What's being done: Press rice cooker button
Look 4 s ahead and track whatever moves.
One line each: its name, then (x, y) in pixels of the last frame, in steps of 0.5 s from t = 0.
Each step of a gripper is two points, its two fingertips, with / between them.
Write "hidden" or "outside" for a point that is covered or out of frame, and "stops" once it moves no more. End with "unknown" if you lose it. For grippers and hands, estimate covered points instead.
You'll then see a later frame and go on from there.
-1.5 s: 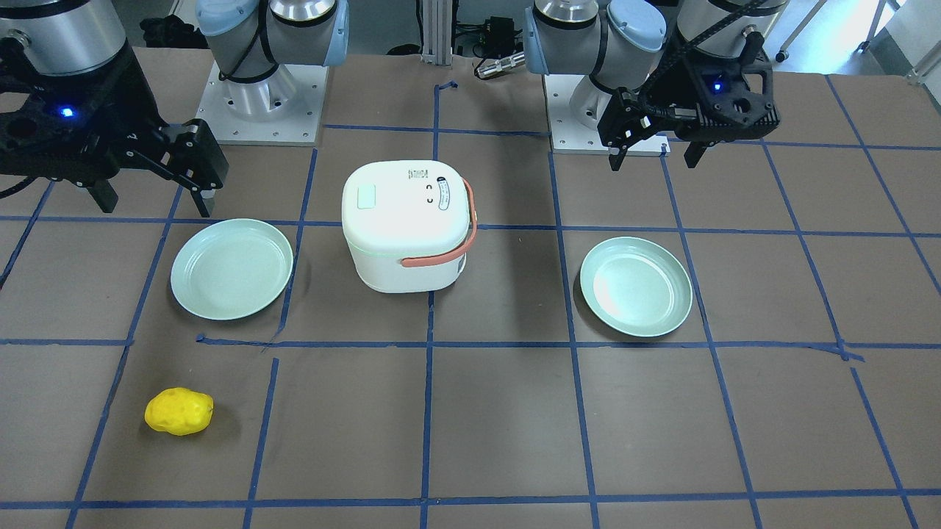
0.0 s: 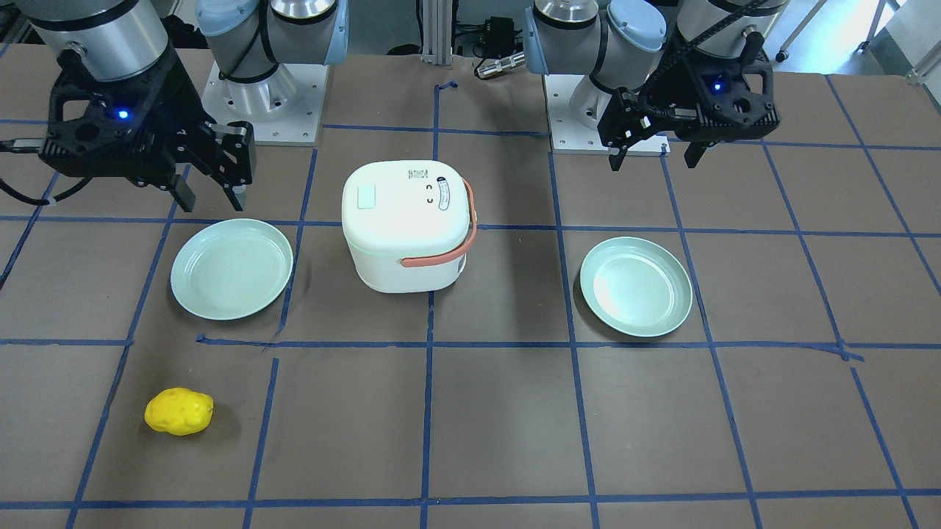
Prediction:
robot's right gripper: (240, 205)/(188, 205) (306, 194)/(306, 194) (355, 187)/(355, 187) (362, 200)/(362, 200) (363, 203)/(363, 203) (358, 203)/(355, 203) (328, 195)/(263, 189) (257, 192)/(177, 181) (248, 191)/(165, 180)

